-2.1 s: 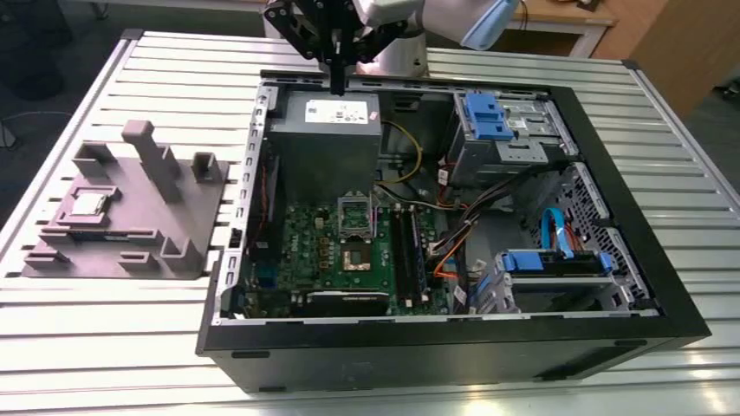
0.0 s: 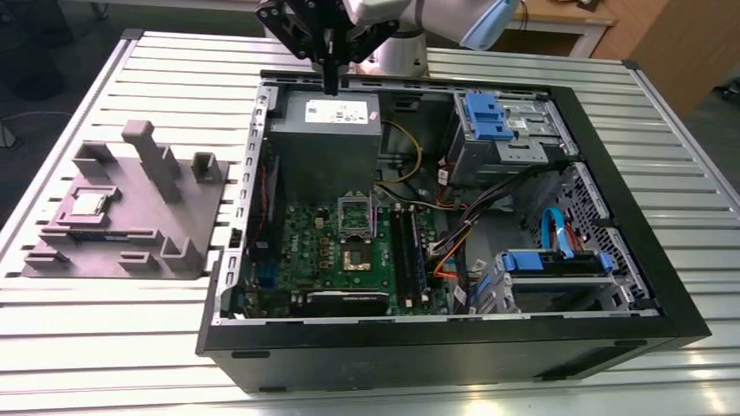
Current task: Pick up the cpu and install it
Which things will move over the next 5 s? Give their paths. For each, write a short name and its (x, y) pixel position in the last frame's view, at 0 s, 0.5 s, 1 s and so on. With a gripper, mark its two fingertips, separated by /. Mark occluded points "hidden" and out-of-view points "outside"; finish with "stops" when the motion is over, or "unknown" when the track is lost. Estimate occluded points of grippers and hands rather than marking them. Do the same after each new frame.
gripper: (333, 95)/(333, 95) (332, 95)/(332, 95) (331, 95)/(331, 95) (330, 95)/(330, 95) (329, 95)/(329, 95) (323, 95)/(323, 95) (322, 95)/(322, 95) (322, 95)/(321, 95) (321, 95)/(320, 95) (314, 95)/(314, 95) (311, 95)/(310, 95)

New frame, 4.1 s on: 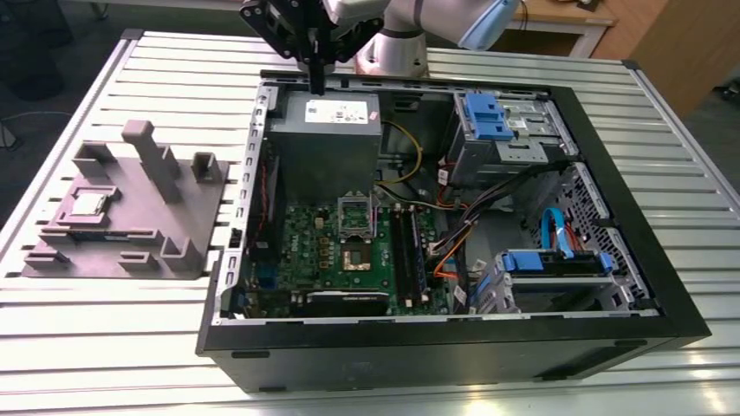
gripper: (320, 95)/(320, 95) (314, 95)/(313, 95) (310, 95)/(310, 95) (309, 95)/(309, 95) (308, 95)/(307, 95) (306, 95)/(306, 95) (305, 95)/(305, 95) stops

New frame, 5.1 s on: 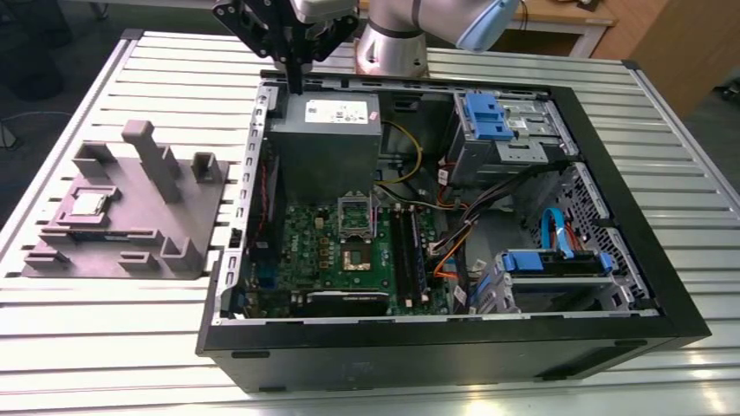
gripper: (300, 95)/(299, 95) (299, 95)/(299, 95) (297, 95)/(297, 95) (297, 95)/(296, 95) (294, 95)/(293, 95) (291, 95)/(291, 95) (287, 95)/(287, 95) (285, 96)/(285, 96) stops

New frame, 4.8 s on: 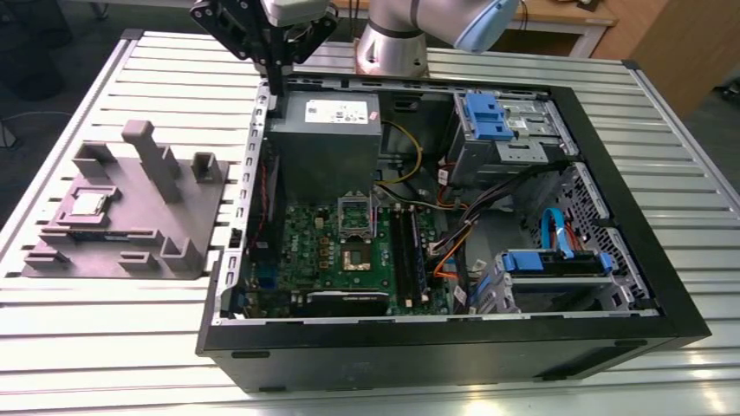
gripper: (282, 97)/(281, 97) (281, 98)/(280, 98) (279, 98)/(279, 98) (278, 98)/(278, 98) (277, 98)/(277, 98) (274, 98)/(274, 98) (274, 98)/(273, 98) (267, 99)/(267, 99) (253, 101)/(253, 101) stops

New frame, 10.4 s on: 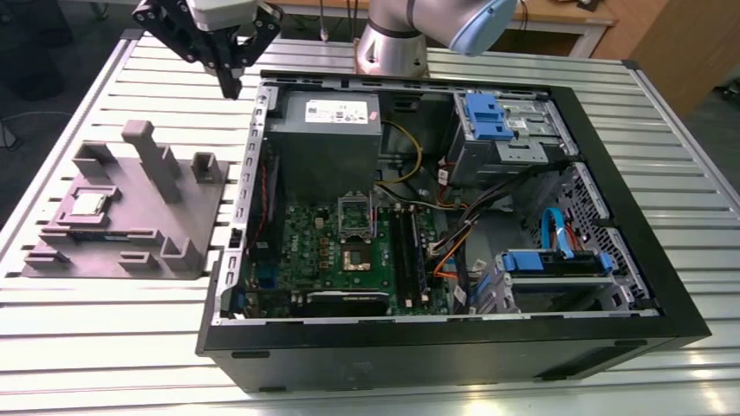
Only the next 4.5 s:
gripper: (236, 101)/(236, 101) (234, 101)/(233, 101) (231, 101)/(231, 101) (230, 101)/(229, 101) (224, 101)/(224, 101) (218, 101)/(218, 101) (211, 101)/(211, 101) (203, 101)/(203, 101) (188, 101)/(188, 101) (167, 102)/(167, 102)

